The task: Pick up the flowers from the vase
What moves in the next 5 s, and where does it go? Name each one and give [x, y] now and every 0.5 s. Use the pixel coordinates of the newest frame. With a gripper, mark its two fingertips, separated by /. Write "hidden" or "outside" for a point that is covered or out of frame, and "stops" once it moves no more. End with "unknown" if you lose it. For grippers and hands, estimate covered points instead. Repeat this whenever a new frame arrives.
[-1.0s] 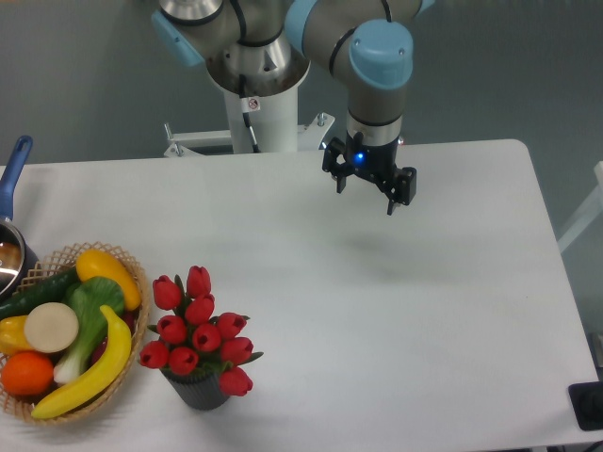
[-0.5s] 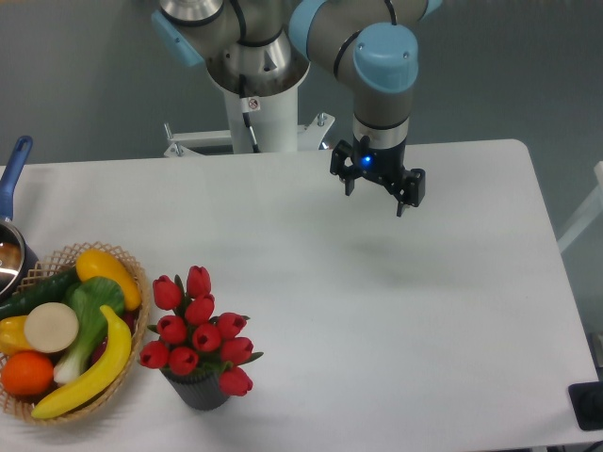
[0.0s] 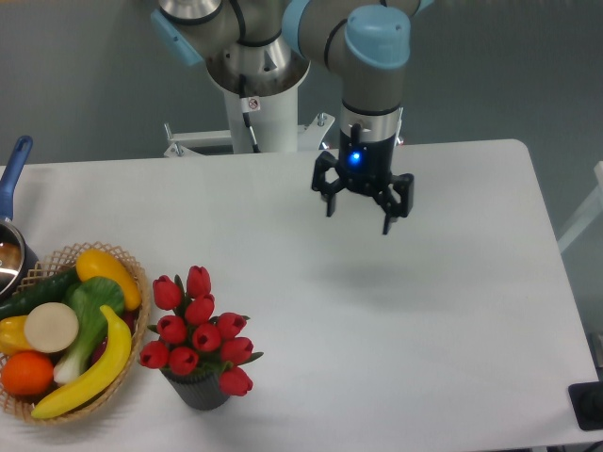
red tulip bouquet: [198, 336] [198, 336] [198, 336] [198, 336] [197, 336] [184, 347] [178, 340] [182, 314] [181, 299] [202, 280] [267, 248]
gripper: [382, 230]/[331, 214] [322, 270]/[272, 242] [265, 314]/[220, 268] [249, 351]/[209, 301] [228, 355]/[190, 304] [200, 341]/[190, 327] [203, 332]/[202, 331] [209, 307]/[208, 306] [204, 290]/[203, 289] [210, 291]/[209, 290] [291, 247]/[290, 245]

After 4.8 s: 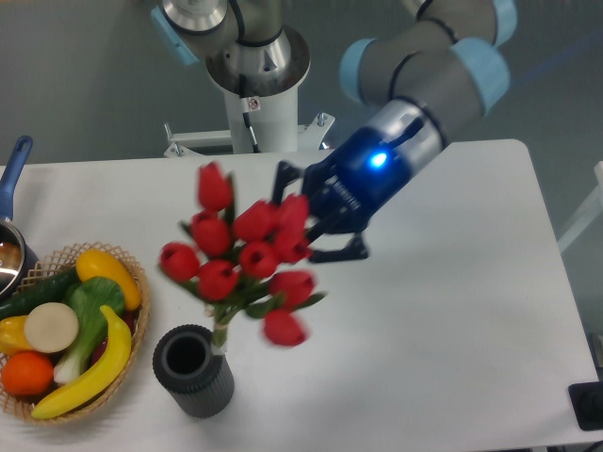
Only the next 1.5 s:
red tulip bouquet: [240, 259] [321, 226] [359, 251] [380, 265]
gripper: [260, 268]/[259, 267] [329, 231]/[328, 230] [375, 269]/[371, 267] [405, 238]/[401, 237]

